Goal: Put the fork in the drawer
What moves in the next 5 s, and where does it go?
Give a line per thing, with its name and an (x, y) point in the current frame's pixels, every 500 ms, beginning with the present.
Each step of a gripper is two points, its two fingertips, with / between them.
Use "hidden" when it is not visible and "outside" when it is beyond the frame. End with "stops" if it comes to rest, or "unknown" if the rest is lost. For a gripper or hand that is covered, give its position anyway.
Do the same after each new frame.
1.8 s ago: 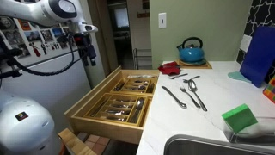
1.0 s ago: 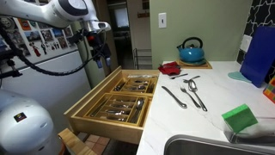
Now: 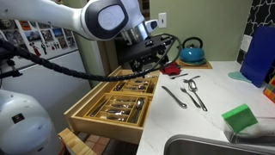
silver fork: (190, 97) (190, 97) (190, 97) (190, 97) (190, 97) (190, 97) (190, 97) (190, 97) (190, 97) (189, 94) (168, 76)
gripper: (164, 71)/(145, 77) (164, 71)/(145, 76) (167, 70)/(148, 76) (180, 73)/(161, 78) (188, 78)/(171, 83) (192, 84)/(176, 88) (193, 88)/(182, 91) (191, 91)/(184, 93) (188, 94)/(186, 95) (187, 90)/(185, 90) (169, 71)/(168, 71)

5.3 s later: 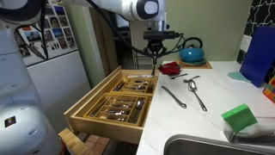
silver fork: (154, 65) (138, 61) (135, 59) (132, 57) (131, 57) (131, 58) (126, 67) (123, 79) (121, 92) (120, 95) (119, 96)
gripper: (155, 64)/(154, 64) (142, 61)/(141, 61) (140, 59)/(139, 59) (137, 57)/(136, 56) (136, 57)/(135, 56) (136, 58)/(136, 58) (131, 66)/(131, 66) (126, 81)/(126, 80) (124, 92)/(124, 92) (123, 96)/(123, 95) (121, 97)/(122, 96)

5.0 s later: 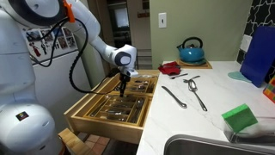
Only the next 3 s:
silver fork: (119, 96) (119, 100) (119, 103) (119, 104) stops
gripper: (121, 97)/(122, 96) (122, 101)/(122, 100) (123, 103)/(123, 102) (123, 104)/(123, 104) (122, 105)/(123, 103) (125, 102)/(125, 100) (129, 95)/(126, 93)

